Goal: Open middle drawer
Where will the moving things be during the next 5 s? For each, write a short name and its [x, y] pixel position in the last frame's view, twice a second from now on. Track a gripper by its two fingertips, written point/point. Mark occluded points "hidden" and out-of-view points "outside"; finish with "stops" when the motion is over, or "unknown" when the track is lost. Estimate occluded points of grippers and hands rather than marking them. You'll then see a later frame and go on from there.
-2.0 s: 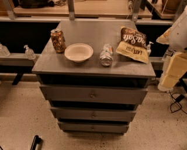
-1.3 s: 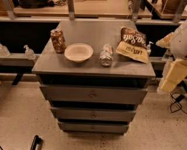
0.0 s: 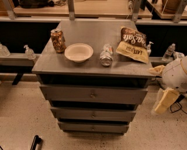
robot gripper: [148, 71]/[154, 113] [135, 82]/[147, 122] [125, 95]/[142, 134] [120, 107]/[139, 146] [116, 112]/[135, 149] [114, 113]/[131, 149] [115, 115]/[127, 149] [116, 111]/[123, 145] [117, 106]/[120, 138] [117, 104]/[118, 134] [115, 104]/[116, 133]

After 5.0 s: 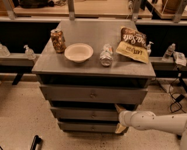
gray wooden drawer with knob: [93, 112] [93, 112] [93, 112] [93, 112] [93, 112] [93, 112] [93, 113] [93, 114] [93, 115] [93, 117] [93, 118]
robot gripper: [115, 104]/[116, 133] [115, 104]/[116, 131] [115, 105]/[115, 128] [114, 107]/[114, 121] [114, 108]/[113, 116] [114, 108]/[113, 117] [114, 110]/[113, 119] [114, 113]/[113, 121] [114, 115]/[113, 123] [114, 119]/[114, 125] [115, 120]/[115, 126]

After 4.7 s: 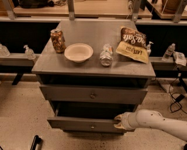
robot gripper: [114, 119]/[114, 125] [115, 120]/[115, 126] [115, 121]/[116, 126] [117, 122]/[117, 127] [120, 125]/[120, 128] [121, 125]/[122, 128] [121, 122]/[121, 126] [117, 118]/[117, 121] [115, 117]/[115, 119] [113, 117]/[114, 119] [113, 117]/[113, 120]

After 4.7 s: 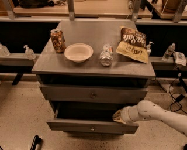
gray wooden drawer with knob: [93, 119] [93, 119] [93, 119] [93, 120] [92, 122] [92, 124] stops
robot gripper: [112, 117]/[113, 120] [113, 117]/[113, 120] [113, 118]/[114, 120] [114, 120]/[115, 122] [116, 124]/[117, 127] [118, 128]/[118, 131] [117, 128]/[118, 131] [116, 125]/[117, 128] [112, 124]/[112, 127] [109, 125]/[110, 128] [108, 128]/[109, 131]

